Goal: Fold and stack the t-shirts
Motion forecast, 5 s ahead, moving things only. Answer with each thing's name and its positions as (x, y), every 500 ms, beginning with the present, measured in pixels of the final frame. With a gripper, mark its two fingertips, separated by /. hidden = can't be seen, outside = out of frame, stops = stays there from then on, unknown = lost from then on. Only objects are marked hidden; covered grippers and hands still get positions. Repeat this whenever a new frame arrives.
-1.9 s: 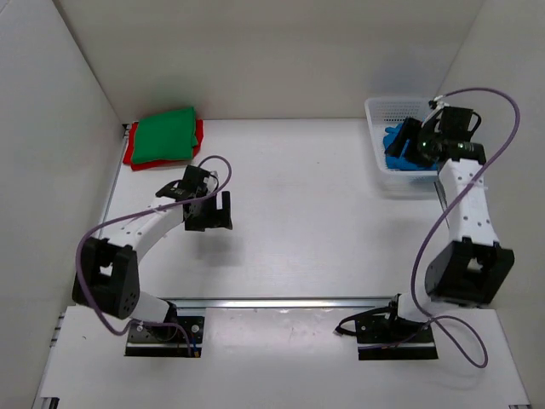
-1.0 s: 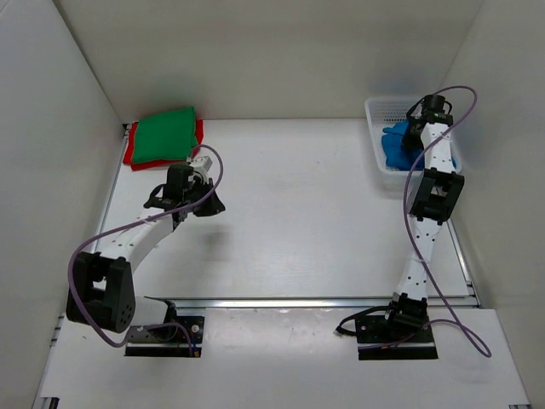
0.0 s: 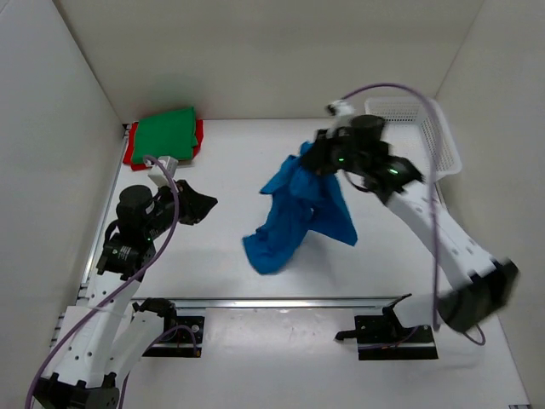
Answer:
blue t-shirt: (298, 210) (279, 221) (274, 223) (274, 224) (278, 179) (257, 177) (272, 224) (277, 233) stops
robot's left gripper: (214, 198)/(216, 198) (229, 226)/(241, 226) (232, 247)/(247, 247) (258, 254)/(258, 254) (208, 158)/(208, 158) (117, 114)/(117, 114) (175, 157)/(175, 157) (214, 198)/(223, 198) (264, 266)/(273, 268) (273, 281)/(284, 284) (280, 280)/(283, 281)
robot's right gripper: (300, 160)/(304, 159) (314, 181)/(333, 181) (319, 215)/(338, 211) (326, 217)/(328, 217) (357, 153)/(359, 153) (424, 123)/(428, 123) (378, 134)/(380, 134) (344, 161)/(346, 162) (340, 169)/(343, 169) (342, 173)/(344, 174) (343, 174)/(345, 175)

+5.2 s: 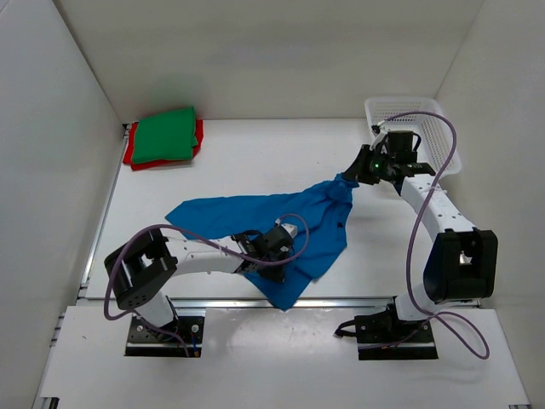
blue t-shirt: (277, 233) (285, 233) (314, 178) (304, 205) (288, 193) (283, 189) (283, 189) (283, 189) (283, 189) (282, 186) (279, 185)
robot's left gripper: (283, 280)/(283, 280) (271, 228)/(271, 228) (157, 119)/(157, 119) (184, 143)/(184, 143) (192, 146)/(195, 145) (184, 172)/(199, 171) (199, 243)/(214, 242) (210, 252)/(223, 250) (211, 252)/(222, 251) (210, 249)/(210, 249) (189, 214)/(189, 214)
robot's right gripper: (344, 175)/(346, 176) (351, 171)/(353, 172) (428, 124)/(432, 124) (421, 89)/(425, 89) (329, 95)/(334, 97) (338, 111)/(360, 112) (360, 196)/(382, 199) (368, 213)/(388, 220) (369, 217)/(388, 225) (377, 215)/(379, 216) (366, 208)/(368, 209)

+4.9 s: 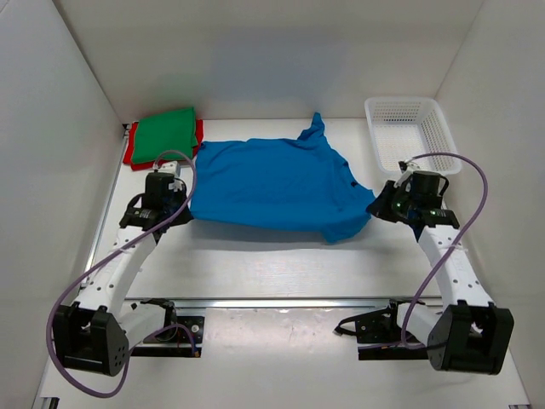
blue t-shirt: (279, 183) (278, 190) (278, 193) (278, 193) (278, 193) (278, 193) (288, 163) (271, 195) (275, 198) (287, 111) (274, 179)
robot's left gripper: (189, 213)/(189, 213) (190, 225)/(190, 225) (191, 230)/(191, 230) (192, 230)/(192, 230) (193, 230)/(193, 230) (192, 228)/(192, 228) (164, 143)/(164, 143) (125, 92)/(125, 92) (191, 154)/(191, 154) (164, 79)/(164, 79) (193, 217)/(193, 217)
robot's right gripper: (367, 208)/(370, 209) (357, 206)/(367, 209) (351, 211)/(358, 213) (346, 212)/(355, 214) (347, 210)/(353, 211) (347, 211)/(349, 211) (409, 136)/(412, 136) (419, 100)/(422, 99) (348, 122)/(351, 122) (403, 54)/(406, 53) (359, 210)/(361, 211)

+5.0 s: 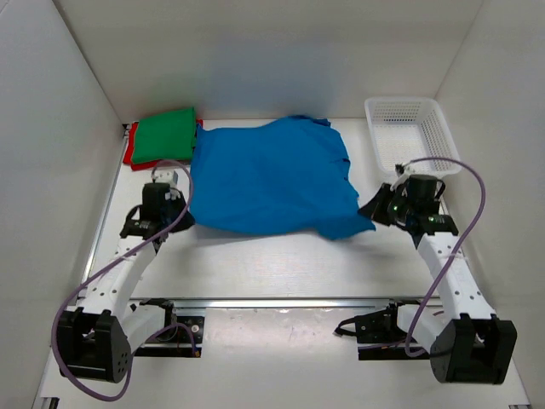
blue t-shirt: (274, 179) (282, 205) (282, 205) (282, 191) (282, 185) (281, 183) (281, 183) (281, 184) (280, 216) (278, 230) (278, 230)
robot's left gripper: (193, 218)/(193, 218) (196, 245)/(196, 245) (192, 230)/(192, 230) (193, 201)/(193, 201) (196, 191)/(196, 191) (191, 189)/(195, 188) (189, 177)/(198, 174) (210, 201)/(218, 200) (203, 245)/(212, 244) (189, 216)/(196, 215) (182, 190)/(195, 187)
robot's right gripper: (358, 210)/(361, 211) (364, 241)/(366, 242) (359, 238)/(361, 239) (360, 206)/(362, 207) (359, 183)/(361, 184) (358, 173)/(361, 175) (351, 169)/(355, 170) (333, 209)/(335, 210) (334, 248)/(337, 249) (341, 227)/(344, 228) (329, 184)/(341, 186)

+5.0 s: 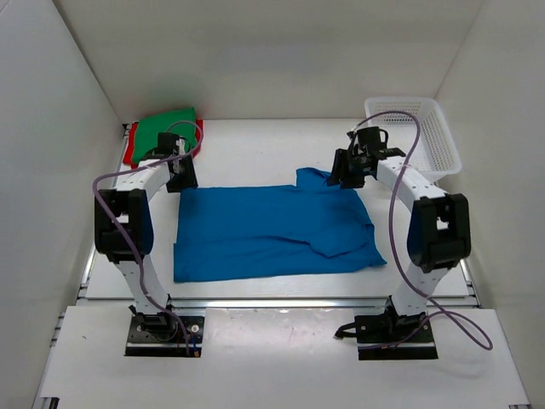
blue t-shirt: (278, 230) (278, 230) (278, 228) (278, 227) (278, 238) (278, 241) (278, 243) (278, 244) (277, 242) (269, 211) (267, 219)
robot's left gripper: (182, 190)/(195, 187) (181, 192)/(193, 189) (188, 187)/(188, 187) (185, 188)/(185, 188) (181, 204)/(181, 204) (178, 217)/(178, 217) (175, 229)/(178, 228) (174, 224)/(181, 223) (203, 232)/(205, 232) (234, 249)/(234, 249) (246, 258)/(246, 258)
robot's right gripper: (329, 184)/(341, 186) (327, 180)/(342, 181) (335, 177)/(337, 177) (337, 163)/(339, 162) (353, 207)/(356, 207) (355, 220)/(357, 220) (359, 240)/(362, 240) (355, 237)/(361, 237) (334, 260)/(336, 261) (309, 172)/(311, 173) (319, 148)/(321, 148)

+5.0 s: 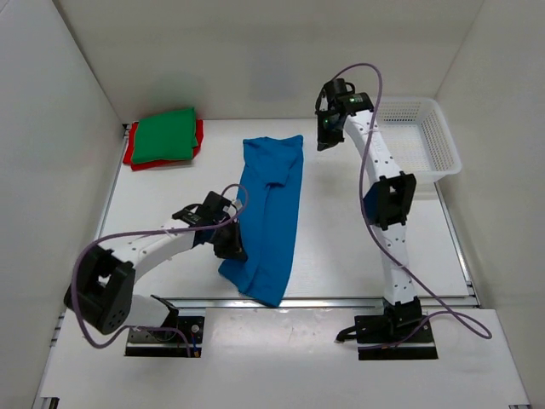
blue t-shirt: (267, 219) (266, 220) (266, 220) (266, 220) (266, 221) (268, 205) (269, 190) (269, 188) (270, 188) (271, 219) (273, 231)
robot's left gripper: (246, 259)/(246, 259) (230, 267)/(233, 266) (215, 265)/(222, 262) (219, 275)/(219, 275) (225, 285)/(225, 285) (229, 235)/(229, 235) (232, 172)/(240, 167) (223, 231)/(233, 226) (240, 227)/(240, 227) (243, 264)/(243, 264) (240, 262)/(240, 262)
robot's right gripper: (318, 149)/(320, 149) (312, 222)/(318, 221) (276, 281)/(290, 280) (277, 296)/(279, 296) (286, 293)/(288, 293) (289, 240)/(291, 241) (294, 184)/(305, 187) (297, 234)/(309, 240) (291, 233)/(293, 234) (303, 260)/(305, 260) (304, 261)/(306, 262)

